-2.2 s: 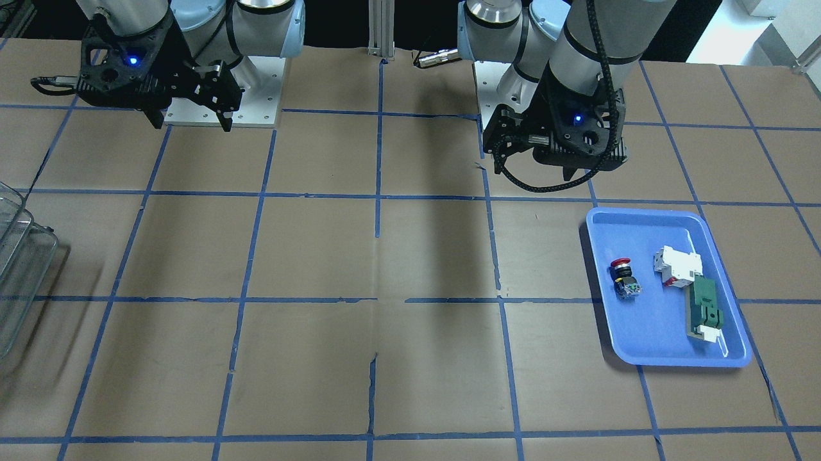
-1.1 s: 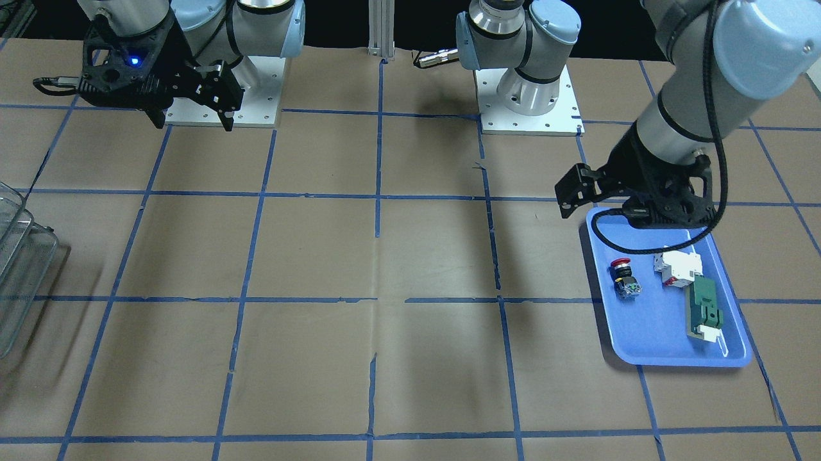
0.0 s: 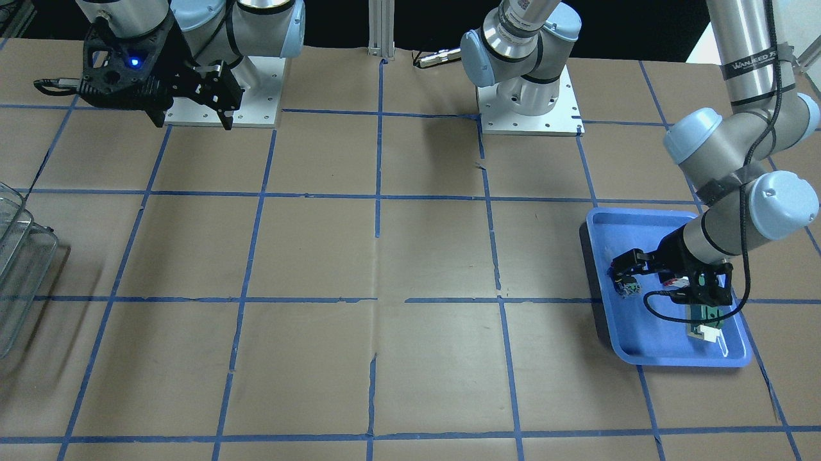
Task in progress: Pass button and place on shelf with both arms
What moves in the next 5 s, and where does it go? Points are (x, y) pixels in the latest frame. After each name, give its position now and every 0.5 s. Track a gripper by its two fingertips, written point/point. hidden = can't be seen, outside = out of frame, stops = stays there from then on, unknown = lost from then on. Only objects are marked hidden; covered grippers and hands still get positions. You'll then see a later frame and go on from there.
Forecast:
red-capped push button: (623, 278) (623, 278) (623, 278) (625, 279) (627, 280) (629, 281) (581, 275) (472, 259) (363, 243) (297, 219) (258, 203)
robot's left gripper: (656, 279)/(614, 277) (648, 278)/(608, 274) (632, 270)/(605, 268) (629, 265)/(605, 264) (630, 267)/(612, 264) (638, 275)/(620, 266) (616, 290)/(600, 275) (512, 290)/(503, 269) (390, 264)/(389, 242) (316, 243)/(320, 221) (277, 228)/(283, 208)
robot's right gripper: (228, 126)/(164, 124) (227, 127)/(163, 124) (227, 126)/(163, 123) (226, 127)/(161, 124) (220, 129)/(156, 125) (216, 131)/(153, 126) (207, 138)/(148, 125) (197, 152)/(153, 130) (198, 165)/(181, 136) (170, 176)/(176, 136) (178, 174)/(194, 134)

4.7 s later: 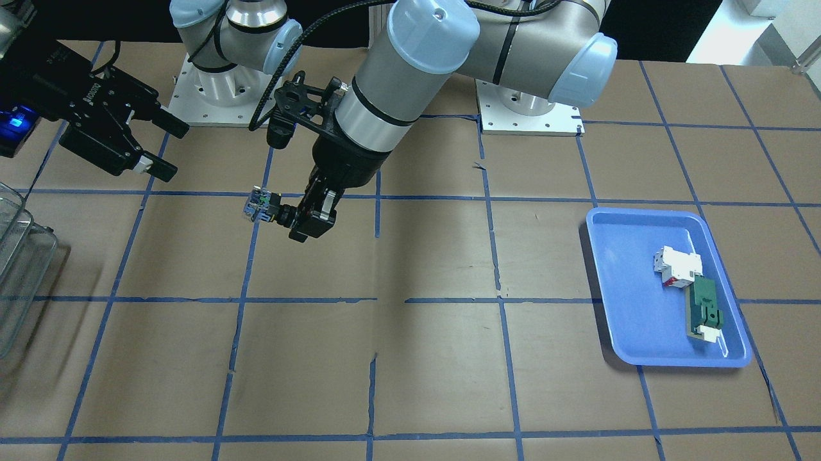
red-capped push button: (269, 209) (249, 199) (241, 192) (241, 188) stops
robot's left gripper: (297, 237)/(302, 216) (270, 226)/(276, 206) (267, 224)/(272, 204) (268, 220)/(274, 200) (268, 216)/(273, 196) stops
robot's right gripper: (173, 176)/(184, 135) (181, 172)/(201, 132) (201, 182)/(219, 137) (196, 191)/(217, 144) (198, 210)/(218, 163) (213, 210)/(230, 164) (229, 205)/(242, 160) (231, 204)/(243, 160) (234, 203)/(245, 161) (244, 195)/(252, 170) (246, 192)/(253, 172)

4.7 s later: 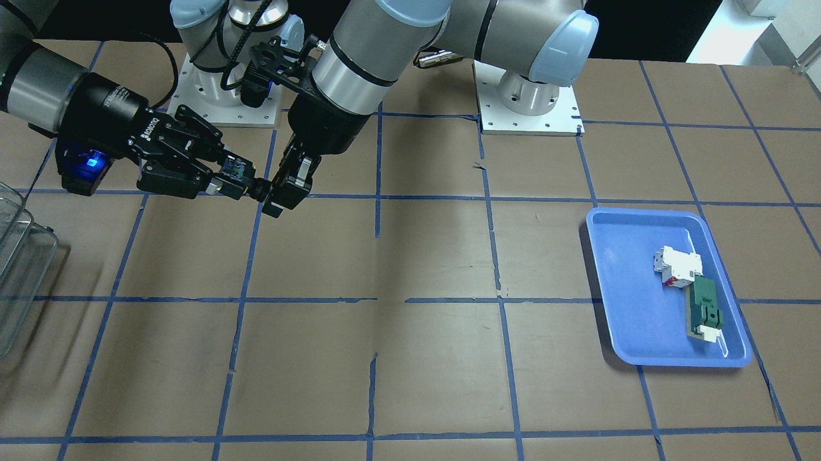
red-capped push button: (242, 182) (247, 185) (225, 186) (149, 184) (74, 182) hidden hidden hidden hidden hidden hidden
robot's left gripper: (268, 213)/(273, 193) (270, 219)/(279, 181) (290, 228)/(296, 182) (394, 233)/(381, 185) (494, 226)/(460, 181) (569, 211)/(508, 183) (597, 200)/(529, 188) (602, 193)/(534, 191) (602, 186)/(535, 187) stops
robot's right gripper: (247, 192)/(253, 172) (246, 192)/(252, 172) (235, 198)/(241, 178) (193, 200)/(190, 185) (96, 185)/(77, 175) outside outside outside outside outside outside

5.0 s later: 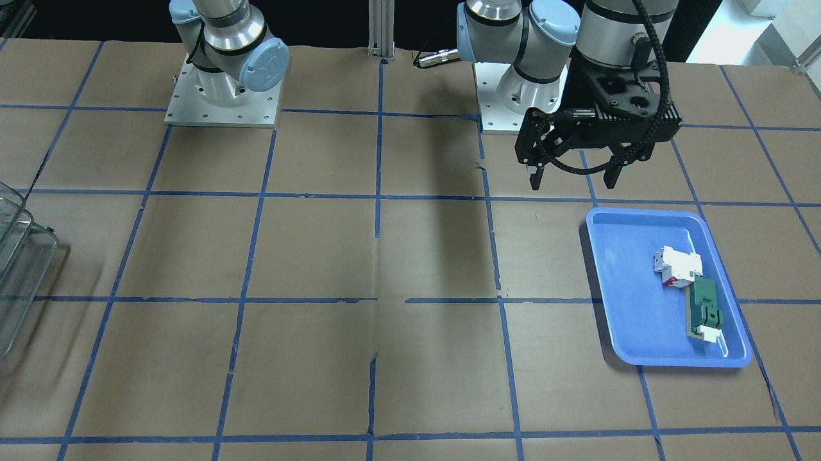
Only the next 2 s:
robot's right gripper: outside (12, 166)/outside (166, 141)/(97, 137) (245, 137)/(183, 131) (241, 124)/(180, 118)

